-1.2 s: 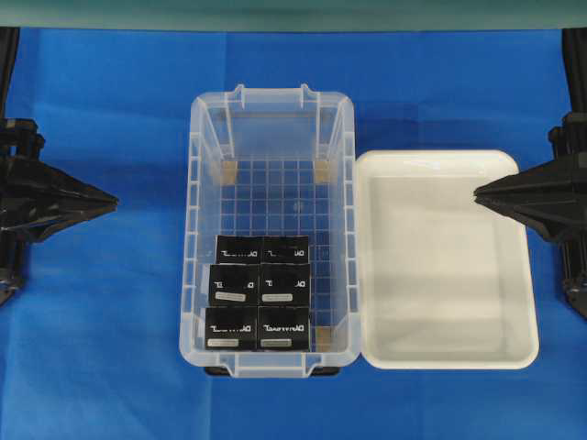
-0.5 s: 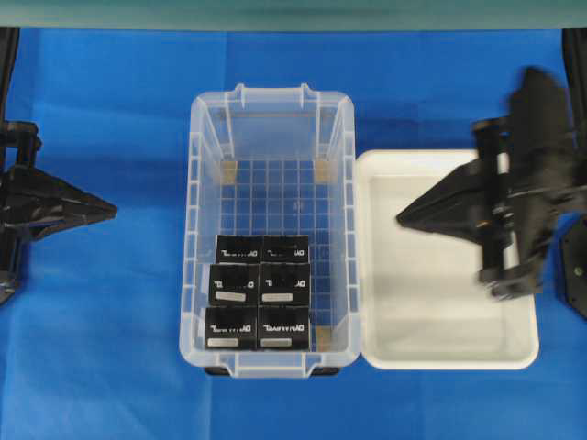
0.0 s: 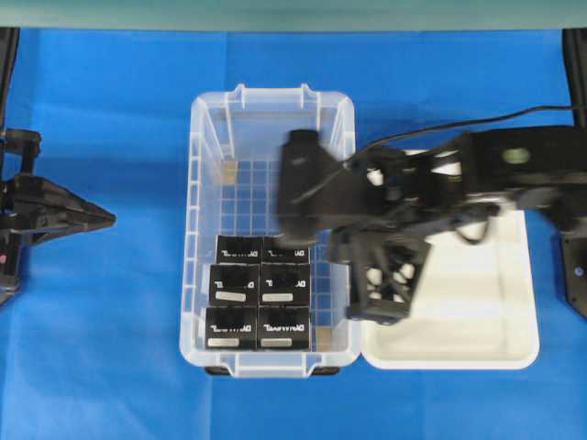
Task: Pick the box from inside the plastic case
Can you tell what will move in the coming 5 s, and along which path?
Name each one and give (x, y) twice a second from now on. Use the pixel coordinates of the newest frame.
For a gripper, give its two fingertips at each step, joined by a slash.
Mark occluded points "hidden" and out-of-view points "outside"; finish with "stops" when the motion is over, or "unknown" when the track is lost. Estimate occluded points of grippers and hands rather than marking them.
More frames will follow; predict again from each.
black Dynamixel box: (284, 285) (284, 285) (284, 285) (284, 285) (285, 284) (286, 281) (287, 275) (288, 269) (289, 271) (296, 245) (358, 200)
black Dynamixel box: (234, 285) (234, 285) (234, 285) (234, 285) (235, 283) (236, 281) (237, 275) (238, 265) stops
robot's left gripper: (101, 208)/(101, 208) (99, 208)/(99, 208) (97, 207)/(97, 208) (93, 205)/(93, 205) stops
robot's right gripper: (330, 264)/(330, 264) (300, 275)/(300, 267) (277, 302)/(271, 231) (279, 316)/(275, 249) (277, 322)/(274, 256) (278, 317)/(276, 253) (279, 313)/(278, 249) (281, 302)/(279, 240) (288, 305)/(285, 266) (279, 271)/(279, 231) (319, 223)/(317, 177)

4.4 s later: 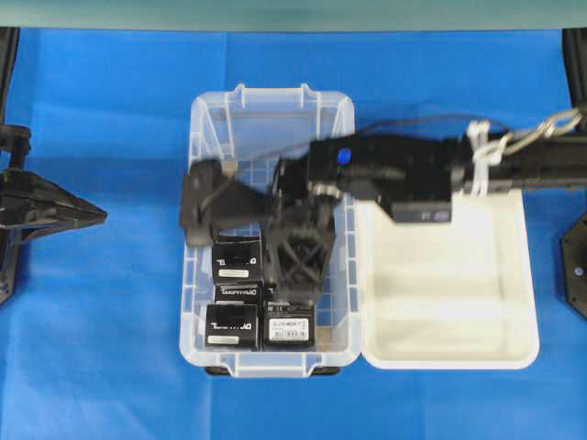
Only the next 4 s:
black Dynamixel box: (286, 252) (349, 207) (411, 161) (419, 159) (394, 183) stops
robot's right gripper: (280, 283)/(279, 243) (305, 227)/(304, 182) (419, 175)/(420, 127) (427, 193)/(426, 154) (389, 205)/(389, 170) (387, 204)/(388, 170) (388, 212)/(390, 160) (381, 193)/(385, 134) (406, 154)/(415, 81)

